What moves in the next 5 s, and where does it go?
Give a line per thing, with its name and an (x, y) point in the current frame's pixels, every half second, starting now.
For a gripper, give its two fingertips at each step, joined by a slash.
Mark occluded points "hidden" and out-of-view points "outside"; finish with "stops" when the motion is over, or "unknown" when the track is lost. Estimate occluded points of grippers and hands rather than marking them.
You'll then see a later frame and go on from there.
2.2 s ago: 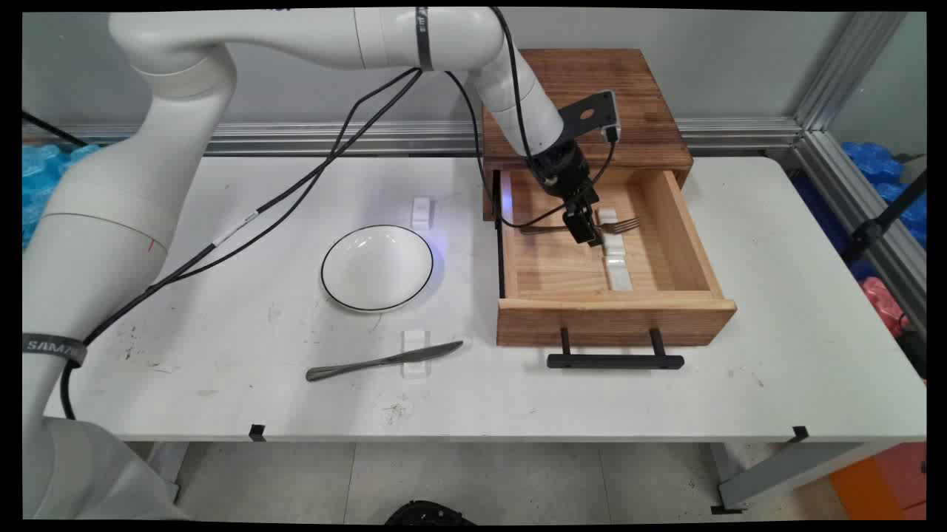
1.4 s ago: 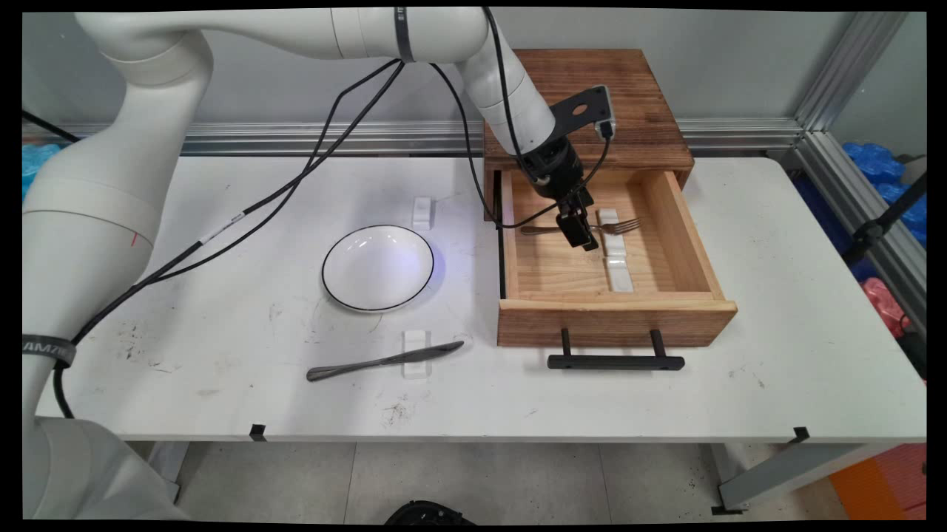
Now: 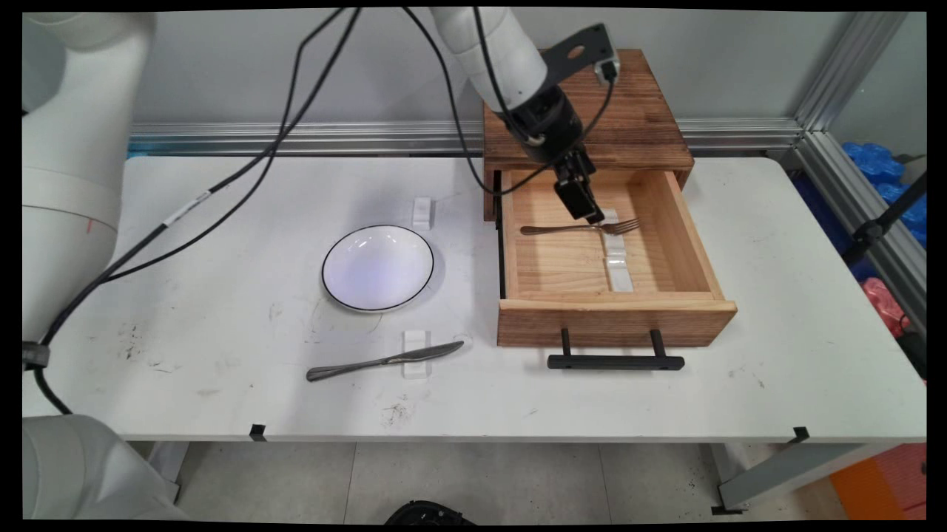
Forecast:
black robot gripper: (598, 220)/(593, 173) (530, 229)/(531, 179) (462, 238)/(469, 185) (394, 268)/(408, 213) (352, 302)/(367, 245) (342, 335)/(354, 276) (351, 359)/(363, 299) (365, 374)/(373, 313) (379, 386)/(382, 325) stops

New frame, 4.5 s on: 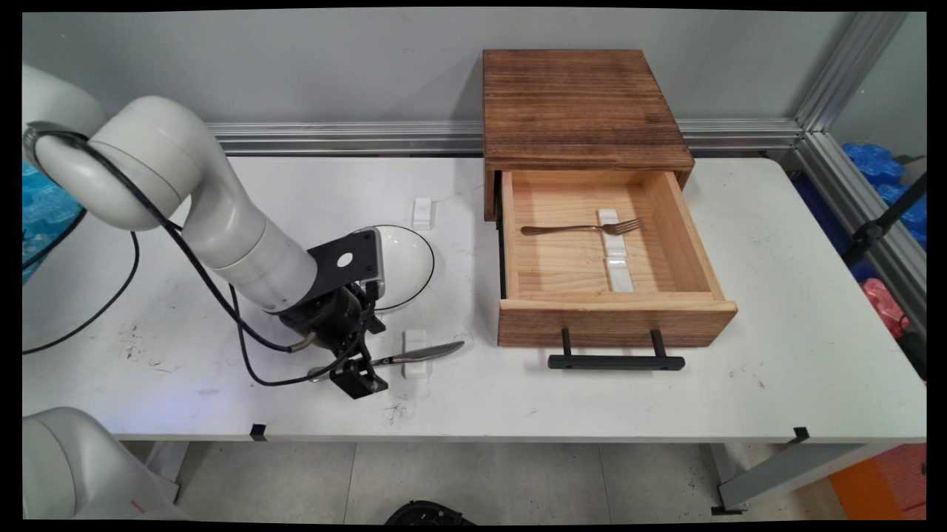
silver table knife: (388, 359) (388, 359) (388, 359) (388, 358) (388, 358) (387, 352) (383, 341) (379, 319) (386, 283) (409, 246) (457, 212)
black robot gripper: (385, 387)/(383, 328) (386, 386)/(382, 328) (389, 381)/(386, 334) (391, 372)/(389, 346) (391, 365)/(391, 355) (390, 360)/(390, 349) (387, 348)/(387, 337) (381, 328)/(383, 316) (387, 292)/(389, 280) (409, 257)/(410, 243) (457, 222)/(457, 209)

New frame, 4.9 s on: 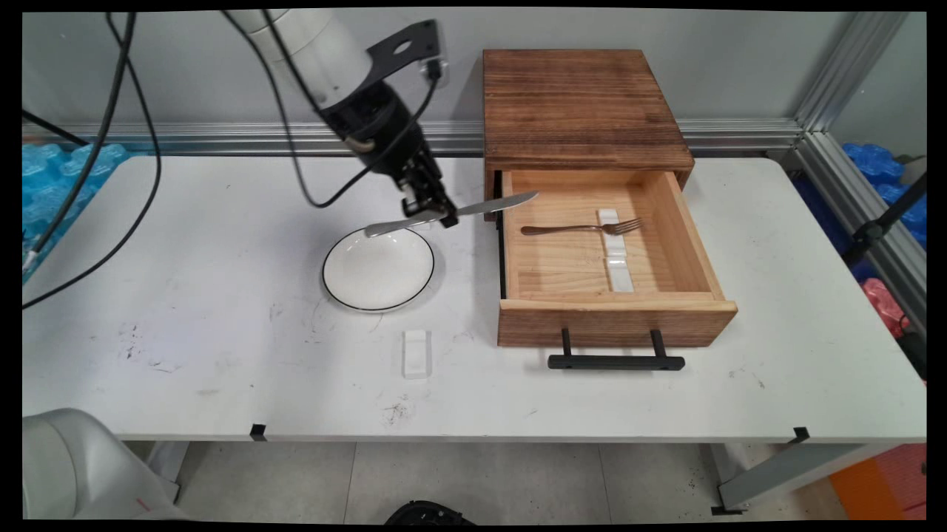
silver table knife: (451, 213) (498, 205) (544, 198) (584, 194) (594, 206) (605, 218) (613, 227) (617, 233) (614, 248) (611, 257) (612, 259)
black robot gripper: (451, 223)/(451, 210) (497, 216)/(497, 202) (542, 208)/(542, 195) (581, 205)/(581, 191) (591, 216)/(591, 203) (602, 228)/(602, 215) (610, 237)/(610, 224) (614, 243)/(614, 230) (611, 257)/(611, 245) (608, 265)/(608, 254) (610, 268)/(610, 256)

